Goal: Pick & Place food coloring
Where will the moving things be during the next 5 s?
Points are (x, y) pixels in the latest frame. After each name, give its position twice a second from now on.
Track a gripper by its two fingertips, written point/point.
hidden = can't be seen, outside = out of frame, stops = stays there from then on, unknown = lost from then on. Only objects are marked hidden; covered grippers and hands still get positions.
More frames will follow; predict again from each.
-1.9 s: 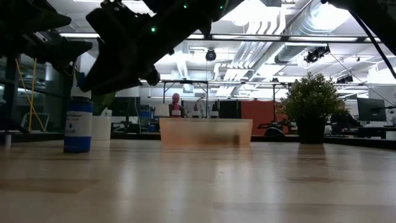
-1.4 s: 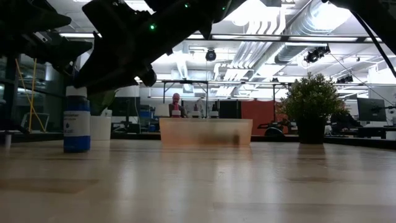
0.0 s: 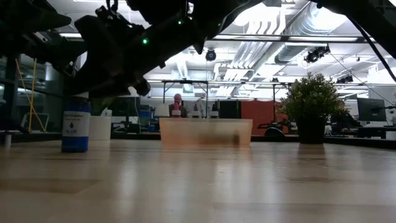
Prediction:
blue food coloring bottle: (76, 115) (76, 115) (77, 115) (85, 115) (112, 96) (122, 34) hidden (105, 1) (151, 17) (190, 60) (189, 82)
robot's right gripper: (66, 90)/(79, 95) (63, 88)/(76, 94) (65, 89)/(74, 93) (75, 92)/(84, 96) (101, 82)/(110, 87) (116, 14)/(124, 24) outside outside outside/(152, 1) (181, 45)/(186, 47) (180, 70)/(185, 71)

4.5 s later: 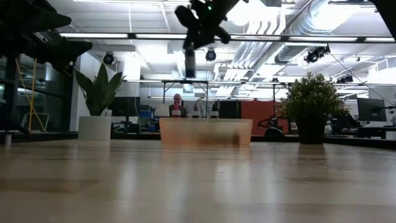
blue food coloring bottle: (190, 60) (189, 82) (190, 98) (192, 110) (190, 119) (190, 120) stops
robot's right gripper: (181, 45)/(186, 47) (180, 70)/(185, 71) (183, 81)/(188, 83) (186, 94)/(192, 95) (184, 107)/(190, 109) (185, 107)/(191, 109) (183, 112)/(190, 113) (182, 110)/(193, 110) (187, 74)/(200, 77) (228, 51)/(229, 52) (244, 37)/(244, 37)

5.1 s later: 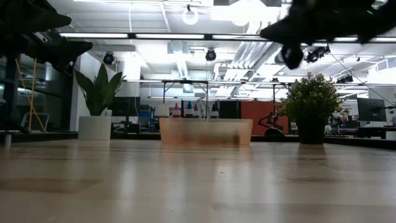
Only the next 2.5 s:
robot's right gripper: (254, 34)/(254, 34) (301, 7)/(301, 7) (308, 26)/(308, 26) (315, 62)/(315, 62) (311, 68)/(311, 68) (310, 77)/(310, 77)

